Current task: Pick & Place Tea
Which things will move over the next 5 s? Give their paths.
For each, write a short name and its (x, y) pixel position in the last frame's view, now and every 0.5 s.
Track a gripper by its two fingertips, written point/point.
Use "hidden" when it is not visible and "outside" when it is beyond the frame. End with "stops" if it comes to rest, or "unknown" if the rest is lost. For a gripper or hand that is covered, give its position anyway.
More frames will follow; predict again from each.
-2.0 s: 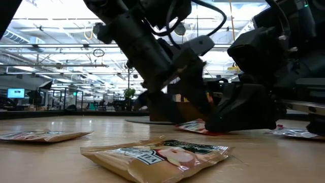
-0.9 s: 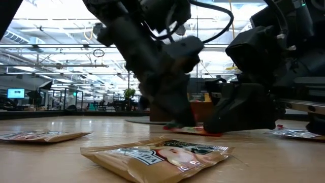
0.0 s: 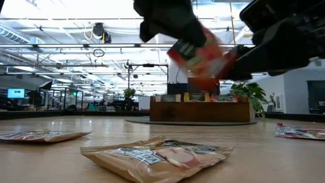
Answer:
red tea packet: (201, 57) (200, 74) (208, 77) (219, 63) (226, 55) (226, 55) (216, 67) (212, 76) (212, 81) stops
robot's left gripper: (202, 47)/(202, 46) (200, 62)/(200, 62) (206, 67)/(207, 67) (199, 67)/(208, 61) (215, 53)/(227, 45) (213, 54)/(214, 54) (202, 65)/(202, 65) (200, 75)/(200, 75) (202, 76)/(202, 76) (202, 77)/(202, 77) (195, 81)/(197, 80)
robot's right gripper: (228, 68)/(212, 76) (222, 58)/(205, 67) (214, 71)/(213, 72) (227, 62)/(227, 62) (233, 54)/(233, 54) (233, 55)/(233, 55) (240, 47)/(230, 51) (219, 44)/(206, 51) (214, 61)/(203, 65) (208, 62)/(208, 62) (206, 71)/(206, 71)

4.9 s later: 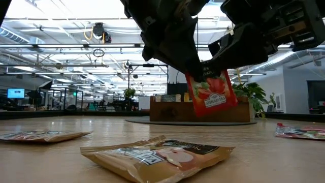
red tea packet: (211, 87) (214, 66) (224, 76) (229, 88) (227, 98) (225, 105) stops
tan tea packet: (158, 157) (158, 157) (158, 157) (158, 157) (158, 157) (158, 157) (158, 157) (158, 157) (180, 155) (200, 146) (217, 139)
robot's left gripper: (199, 78)/(200, 78) (171, 90)/(175, 88) (177, 35)/(178, 35) (186, 45)/(188, 44) (186, 46)/(188, 45) (183, 49)/(184, 49) (180, 54)/(183, 52) (185, 67)/(186, 66) (182, 153)/(183, 154) (216, 158)/(218, 159) (221, 101)/(226, 99)
robot's right gripper: (206, 69)/(206, 69) (213, 49)/(213, 49) (231, 60)/(231, 60) (229, 79)/(229, 79) (224, 84)/(224, 84) (225, 96)/(225, 96) (221, 83)/(220, 83) (244, 50)/(236, 55) (312, 40)/(310, 40) (311, 78)/(309, 79) (274, 100)/(273, 100)

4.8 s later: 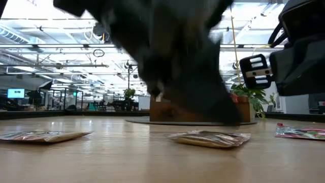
tan tea packet: (211, 139) (227, 139) (243, 139) (259, 139) (261, 139) (261, 139) (261, 139) (259, 137) (259, 135) (267, 132) (263, 118)
robot's left gripper: (236, 123)/(239, 123) (195, 119)/(199, 118) (190, 147)/(194, 149) (208, 137)/(213, 138) (237, 100)/(243, 99) (282, 142)/(293, 140) (264, 161)/(272, 161) (262, 160)/(269, 160) (262, 155)/(269, 155) (291, 120)/(301, 118) (238, 61)/(244, 58)
robot's right gripper: (279, 92)/(278, 92) (278, 108)/(273, 109) (275, 120)/(262, 127) (281, 130)/(267, 139) (284, 134)/(270, 142) (292, 135)/(276, 143) (302, 146)/(286, 153) (300, 151)/(285, 156) (275, 152)/(273, 152) (262, 133)/(262, 133) (247, 96)/(247, 96)

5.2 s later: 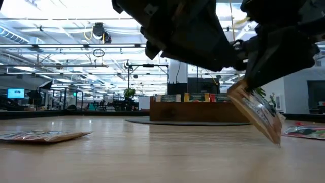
tan tea packet: (257, 112) (222, 98) (220, 98) (215, 93) (210, 80) (215, 61) (222, 50) (234, 66) (231, 67) (227, 63) (228, 40)
robot's left gripper: (223, 69)/(234, 65) (216, 83)/(247, 69) (227, 86)/(236, 82) (227, 85)/(227, 85) (218, 57)/(218, 57) (232, 33)/(232, 33) (234, 31)/(235, 31) (236, 34)/(248, 29) (228, 58)/(248, 49) (232, 59)/(233, 59) (217, 38)/(218, 38)
robot's right gripper: (245, 86)/(245, 86) (236, 73)/(236, 73) (233, 71)/(233, 71) (224, 56)/(223, 56) outside/(224, 15) (248, 47)/(228, 57) (237, 50)/(236, 51) (247, 69)/(247, 69) (241, 65)/(241, 65) (237, 64)/(237, 64) (237, 30)/(226, 36)

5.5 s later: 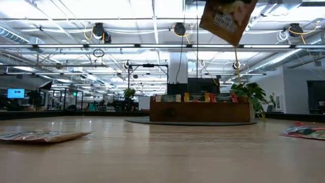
tan tea packet: (230, 12) (232, 18) (234, 24) (218, 39) (189, 61) (171, 86) (171, 98) (172, 103) (172, 106) stops
robot's left gripper: outside (237, 1)/(238, 1) (235, 7)/(236, 7) (161, 3)/outside (120, 87)/(113, 94) (95, 118)/(90, 124) (88, 128)/(87, 129) (91, 126)/(89, 128) (91, 122)/(87, 128) (152, 60)/(153, 60) (266, 81)/(267, 81)
robot's right gripper: outside (236, 15)/(224, 20) (239, 18)/(238, 18) (223, 42)/(223, 42) (184, 59)/(184, 59) (171, 89)/(171, 89) (173, 99)/(172, 99) (172, 99)/(172, 98) (174, 63)/(174, 64) (264, 40)/(263, 40) outside

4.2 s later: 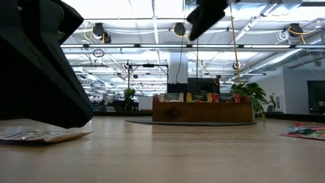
red tea packet: (309, 132) (309, 132) (309, 131) (305, 126) (292, 128) (294, 126) (280, 115) (254, 75) (250, 73) (250, 68) (248, 65)
robot's left gripper: (96, 119)/(94, 121) (218, 47)/(219, 47) (261, 88)/(266, 87) (252, 98)/(274, 88) (245, 123)/(276, 108) (263, 131)/(287, 118) (273, 120)/(274, 120) (225, 74)/(226, 74) (227, 68)/(227, 68) (230, 66)/(230, 66) (231, 67)/(232, 66)
robot's right gripper: (193, 40)/(190, 42) (308, 26)/(306, 27) outside outside outside outside outside outside/(300, 60) (271, 23)/(239, 51) (260, 47)/(246, 58) (240, 50)/(240, 50)

